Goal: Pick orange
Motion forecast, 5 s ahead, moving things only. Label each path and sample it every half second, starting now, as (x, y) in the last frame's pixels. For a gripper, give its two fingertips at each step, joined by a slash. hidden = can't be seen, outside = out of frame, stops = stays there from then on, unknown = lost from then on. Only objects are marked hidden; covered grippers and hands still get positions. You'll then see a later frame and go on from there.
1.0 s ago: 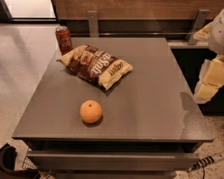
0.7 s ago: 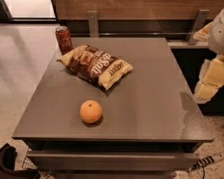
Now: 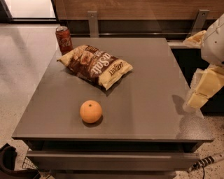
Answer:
orange: (91, 112) (91, 112) (91, 112) (91, 112) (91, 112) (91, 112) (91, 112) (91, 112) (89, 113) (87, 109) (85, 106)
robot gripper: (183, 43)/(187, 110) (163, 56)/(166, 123) (138, 69)/(137, 133) (121, 76)/(114, 138) (114, 75)/(105, 138) (108, 81)/(99, 141) (103, 86)/(93, 143) (90, 94)/(82, 131) (85, 100)/(81, 122) (83, 97)/(78, 120) (81, 94)/(76, 117)

